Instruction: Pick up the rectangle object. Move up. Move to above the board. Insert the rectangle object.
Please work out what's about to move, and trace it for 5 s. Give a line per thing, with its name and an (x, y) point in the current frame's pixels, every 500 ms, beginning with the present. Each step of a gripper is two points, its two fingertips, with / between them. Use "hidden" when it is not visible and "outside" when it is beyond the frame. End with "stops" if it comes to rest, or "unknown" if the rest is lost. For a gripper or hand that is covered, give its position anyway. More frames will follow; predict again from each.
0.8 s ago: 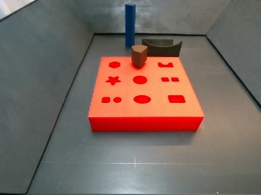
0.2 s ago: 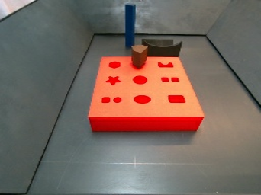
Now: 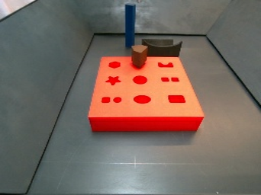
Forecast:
blue rectangular peg: (130, 26) (130, 26) (130, 26) (128, 25) (125, 25) (124, 24) (124, 19) (128, 11) (137, 4) (138, 1) (134, 2)
gripper: (139, 2)/outside (137, 9)/(117, 4) (138, 18)/(119, 13) (137, 22)/(118, 17) (130, 21)/(122, 19) (129, 19)/(120, 17) (129, 12)/(121, 10) outside outside outside outside

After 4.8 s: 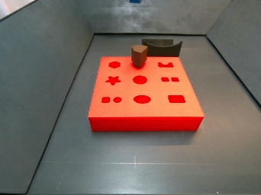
blue rectangular peg: (135, 1) (131, 3) (126, 5) (127, 8) (149, 11) (170, 14) (181, 28) (193, 41) (197, 53) (192, 62) (189, 69)
gripper: outside outside outside outside outside outside outside (208, 32)/(184, 33) (214, 48)/(192, 49) (204, 56)/(183, 56) (196, 62)/(176, 64)

